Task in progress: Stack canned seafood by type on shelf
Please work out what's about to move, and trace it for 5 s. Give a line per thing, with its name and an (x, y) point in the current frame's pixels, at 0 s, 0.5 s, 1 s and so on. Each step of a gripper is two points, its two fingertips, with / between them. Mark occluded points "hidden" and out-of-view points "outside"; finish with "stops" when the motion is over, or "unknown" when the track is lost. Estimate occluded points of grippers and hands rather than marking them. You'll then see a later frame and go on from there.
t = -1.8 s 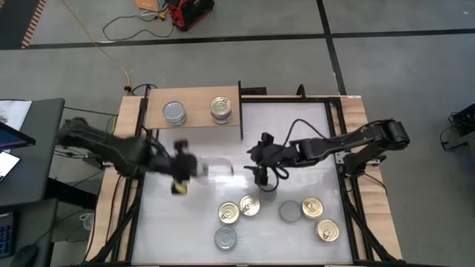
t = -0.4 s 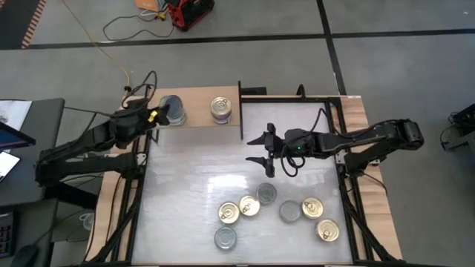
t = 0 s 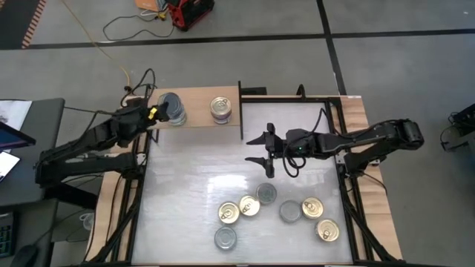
silver can with green label: (266, 194) (266, 194) (266, 194) (266, 194) (266, 194) (266, 194) (266, 194) (266, 194) (266, 194) (267, 188) (271, 182)
robot's left gripper: (163, 103)/(168, 103) (165, 105)/(173, 104) (165, 106)/(174, 107) (163, 105)/(174, 108) (160, 103)/(172, 107) (188, 122)/(192, 137) (206, 174)/(204, 190) (218, 191)/(216, 206) (219, 194)/(216, 209) (212, 187)/(210, 202) (207, 183)/(205, 199)
robot's right gripper: (245, 160)/(246, 145) (246, 160)/(246, 146) (245, 161)/(246, 146) (245, 161)/(246, 146) (245, 161)/(246, 146) (245, 167)/(245, 152) (248, 193)/(249, 179) (269, 190)/(271, 178) (268, 189)/(270, 182) (271, 182)/(271, 182) (274, 170)/(274, 170)

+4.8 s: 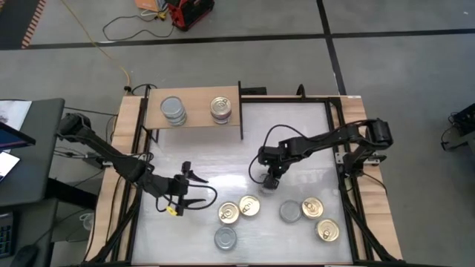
silver can with green label: (268, 184) (275, 179) (281, 175) hidden hidden (241, 162) (227, 162) (226, 165) (226, 168) (209, 151) (192, 124)
robot's left gripper: (208, 183)/(206, 199) (206, 183)/(204, 199) (205, 182)/(204, 198) (198, 176)/(196, 192) (188, 154)/(190, 169) (203, 160)/(204, 176) (213, 162)/(216, 177) (220, 159)/(221, 173) (221, 162)/(221, 171) (209, 152)/(211, 159) (175, 119)/(179, 125)
robot's right gripper: (272, 174)/(273, 174) (278, 159)/(280, 157) (282, 180)/(287, 167) (285, 188)/(291, 176) (278, 179)/(279, 172) (237, 164)/(237, 156) (225, 166)/(226, 159) (224, 171)/(224, 163) (223, 176)/(223, 168) (226, 177)/(228, 158) (244, 162)/(250, 142)

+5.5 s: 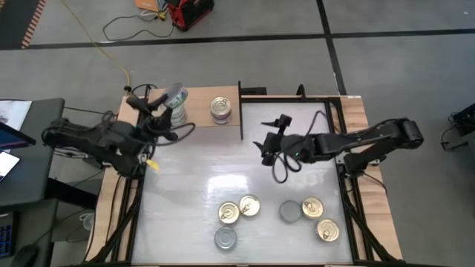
silver can with green label: (175, 96) (191, 125) (179, 115) (166, 105) (168, 103) stops
robot's left gripper: (167, 95)/(173, 102) (187, 119)/(188, 128) (163, 102)/(166, 109) (159, 100)/(160, 107) (166, 99)/(166, 106) (163, 97)/(164, 105) (163, 96)/(163, 107) (164, 97)/(163, 108) (163, 101)/(162, 112) (164, 101)/(164, 113) (191, 146)/(188, 160)
robot's right gripper: (254, 142)/(261, 123) (253, 148)/(260, 129) (252, 153)/(259, 133) (252, 153)/(258, 134) (251, 154)/(257, 135) (251, 154)/(257, 135) (251, 154)/(257, 135) (250, 153)/(257, 133) (250, 153)/(256, 133) (250, 154)/(257, 134) (252, 161)/(257, 141)

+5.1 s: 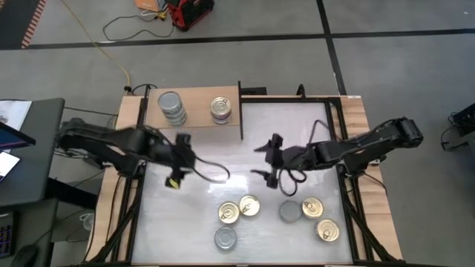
gold-lidded can with purple label: (249, 205) (249, 205) (249, 205) (249, 205) (249, 205) (249, 205) (249, 205) (254, 194) (259, 180) (252, 177) (255, 179)
robot's left gripper: (195, 157)/(192, 170) (227, 198)/(221, 211) (237, 218)/(225, 229) (230, 221)/(219, 230) (226, 219)/(217, 230) (231, 203)/(226, 216) (221, 202)/(215, 215) (216, 215)/(207, 227) (210, 198)/(203, 210) (208, 188)/(204, 201) (204, 176)/(202, 189)
robot's right gripper: (251, 170)/(254, 151) (263, 196)/(265, 177) (265, 191)/(266, 172) (261, 198)/(265, 182) (261, 212)/(263, 197) (257, 202)/(260, 188) (254, 203)/(257, 192) (257, 195)/(258, 192) (269, 175)/(270, 174) (263, 176)/(263, 171) (254, 184)/(260, 168)

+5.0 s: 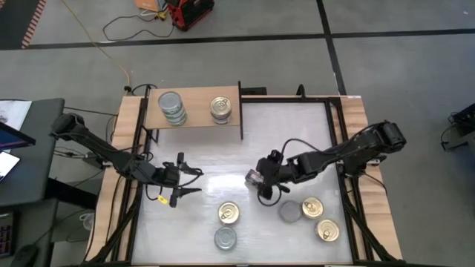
gold-lidded can with purple label: (255, 179) (255, 179) (238, 163) (227, 152) (224, 149) (226, 152) (227, 154) (225, 151) (225, 151) (226, 151) (226, 141)
robot's left gripper: (204, 176)/(202, 189) (202, 175)/(201, 188) (202, 173)/(201, 186) (206, 166)/(208, 178) (213, 159)/(216, 171) (210, 163)/(213, 175) (209, 164)/(211, 176) (200, 162)/(202, 175) stops
robot's right gripper: (254, 184)/(260, 168) (257, 189)/(261, 176) (258, 183)/(259, 179) (252, 181)/(253, 174) (249, 177)/(253, 164) (236, 176)/(241, 164) (235, 173)/(244, 161) (226, 168)/(235, 156) (222, 160)/(234, 146) (224, 157)/(233, 145) (226, 158)/(230, 150)

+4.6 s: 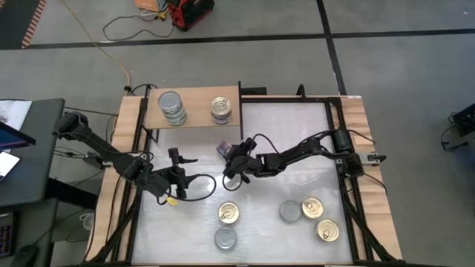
gold-lidded can with purple label: (226, 151) (226, 139) (226, 127) (226, 118) (225, 114) (225, 109) (223, 105) (221, 102) stops
robot's left gripper: (198, 161)/(200, 174) (197, 163)/(199, 176) (194, 178)/(190, 192) (184, 180)/(178, 194) (185, 169)/(182, 183) (184, 155)/(184, 169) stops
robot's right gripper: (224, 156)/(233, 145) (225, 162)/(229, 153) (228, 146)/(231, 136) (231, 115)/(232, 107) (230, 110)/(228, 102) (230, 110)/(228, 100) (230, 109)/(227, 97) (230, 104)/(228, 92) stops

